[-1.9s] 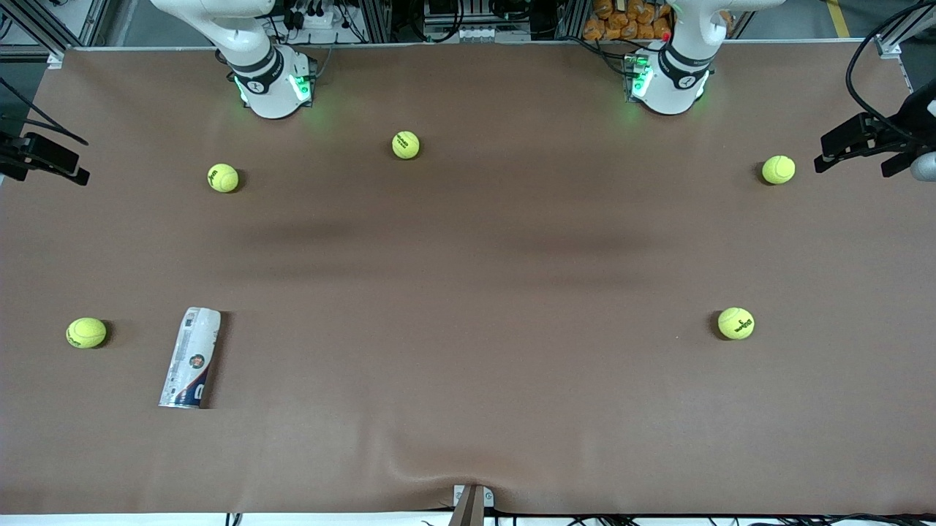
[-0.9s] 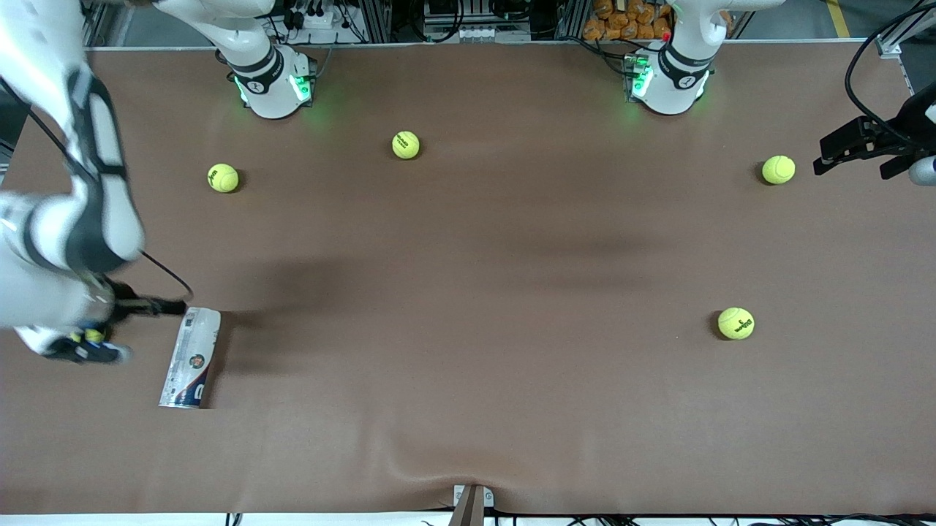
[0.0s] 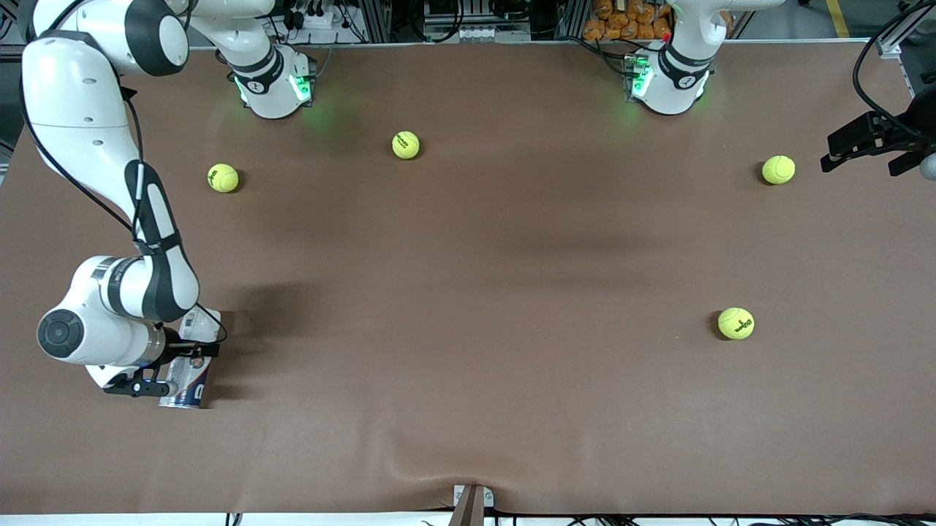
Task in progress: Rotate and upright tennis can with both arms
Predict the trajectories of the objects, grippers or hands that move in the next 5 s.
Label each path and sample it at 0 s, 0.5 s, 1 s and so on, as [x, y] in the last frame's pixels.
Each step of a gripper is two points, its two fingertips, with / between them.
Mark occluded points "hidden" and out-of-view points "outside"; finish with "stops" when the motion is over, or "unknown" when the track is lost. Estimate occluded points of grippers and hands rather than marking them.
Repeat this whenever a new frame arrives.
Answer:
white and blue tennis ball can: [192, 358] [202, 357] [212, 356] [222, 355] [360, 330] [446, 299] [465, 291] [468, 298] stops
robot's left gripper: [825, 168]/[888, 170] [823, 172]/[885, 173] [824, 171]/[887, 172] [825, 170]/[889, 171] [828, 168]/[892, 170] [833, 167]/[897, 167] [826, 169]/[888, 170] [800, 179]/[855, 181] [738, 198]/[778, 205] [678, 234]/[703, 241] [612, 260]/[629, 269]
robot's right gripper: [179, 351]/[217, 354] [184, 353]/[221, 354] [190, 361]/[215, 358] [211, 357]/[235, 339] [349, 353]/[359, 324] [455, 307]/[450, 280] [461, 312]/[457, 276] [439, 298]/[444, 255] [290, 331]/[318, 288] [177, 318]/[220, 288] [158, 282]/[208, 267]

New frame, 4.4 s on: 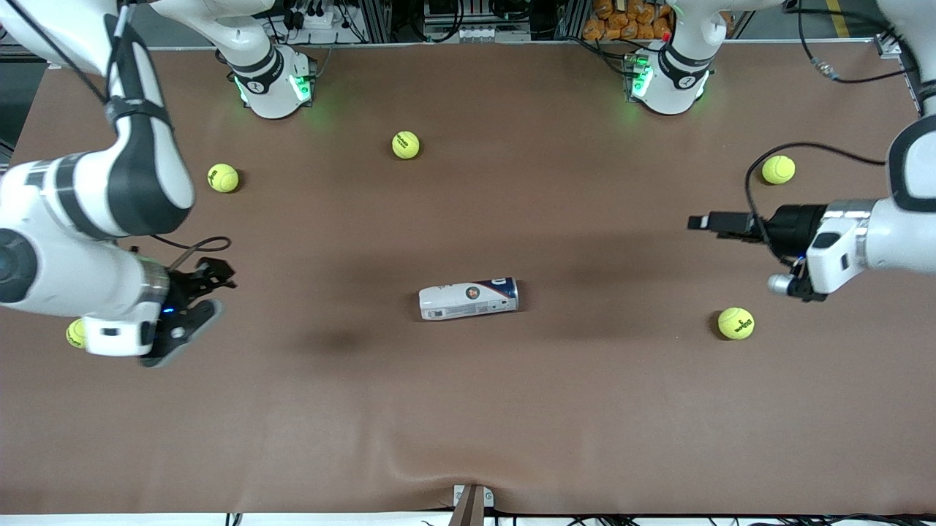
white and blue tennis ball can: [468, 300] [468, 300] [468, 300] [468, 300] [468, 300] [468, 300] [466, 301] [464, 302] [464, 298] [478, 291] [488, 276]
robot's left gripper: [689, 224]/[717, 232] [627, 256]/[645, 264] [575, 267]/[585, 277] [540, 273]/[547, 281] [523, 274]/[529, 281] [508, 282]/[512, 288] [507, 291]/[508, 291] [499, 293]/[500, 294] [498, 294]/[499, 294] [498, 290]/[499, 290] [499, 272]/[501, 272]
robot's right gripper: [195, 320]/[234, 286] [160, 291]/[209, 274] [108, 266]/[161, 256] [60, 215]/[117, 212] [57, 188]/[113, 187] [47, 190]/[104, 190] [33, 195]/[89, 197] [20, 189]/[77, 192] [34, 202]/[90, 204] stops

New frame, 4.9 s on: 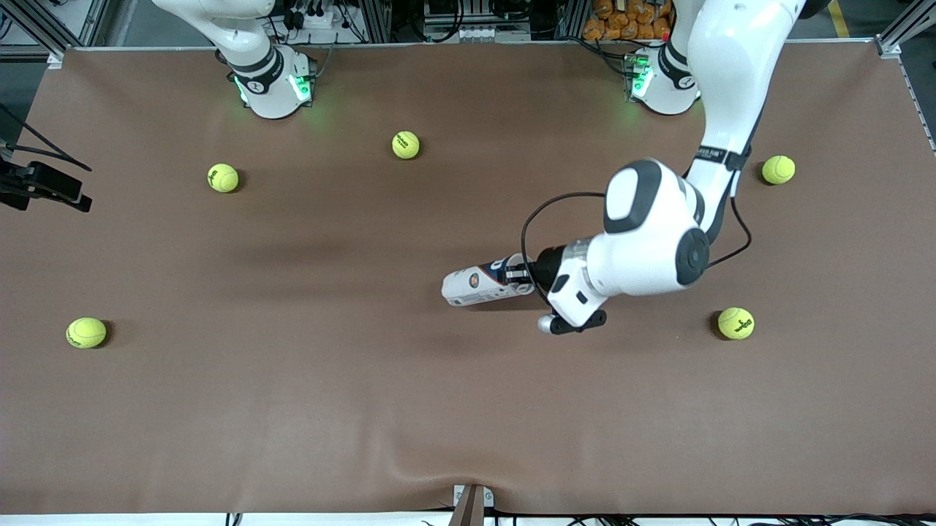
white and blue tennis ball can: [488, 281] [486, 260] [483, 239] stops
robot's left gripper: [499, 276]/[501, 276] [488, 246]/[490, 246] [474, 224]/[476, 223] [471, 225]/[473, 224] [461, 232]/[478, 225] [445, 235]/[482, 222] [456, 244]/[498, 227] [517, 278]/[561, 258] [586, 299]/[627, 275] [682, 263]/[731, 245] [769, 208]/[826, 196]
robot's right gripper: [38, 208]/[94, 209] [37, 209]/[93, 210] [36, 210]/[92, 211] [36, 210]/[92, 211] [37, 211]/[94, 212] [39, 211]/[95, 212] [38, 211]/[94, 212] [49, 198]/[105, 198] [89, 186]/[147, 181] [64, 184]/[122, 182] [60, 183]/[117, 183]

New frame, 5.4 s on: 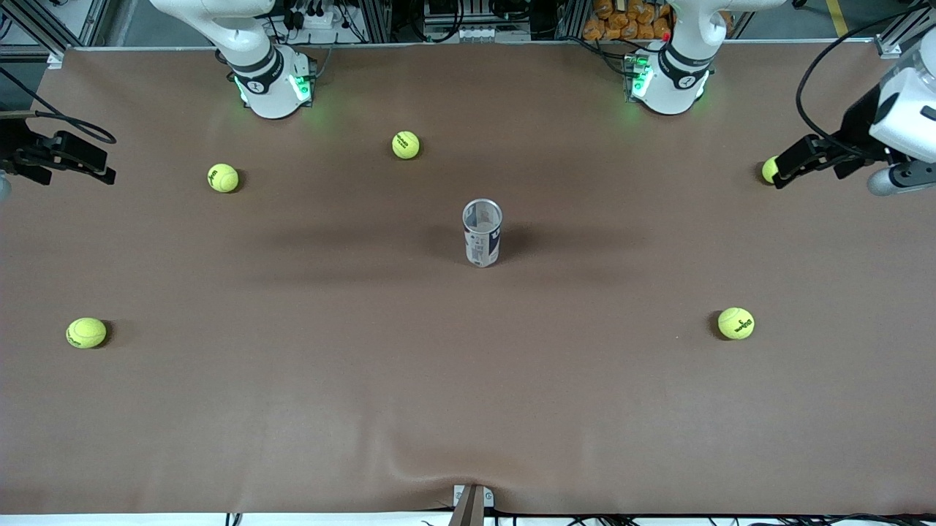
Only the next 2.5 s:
robot's left gripper: [778, 185]/[834, 174] [812, 195]/[869, 185] [806, 182]/[864, 174] stops

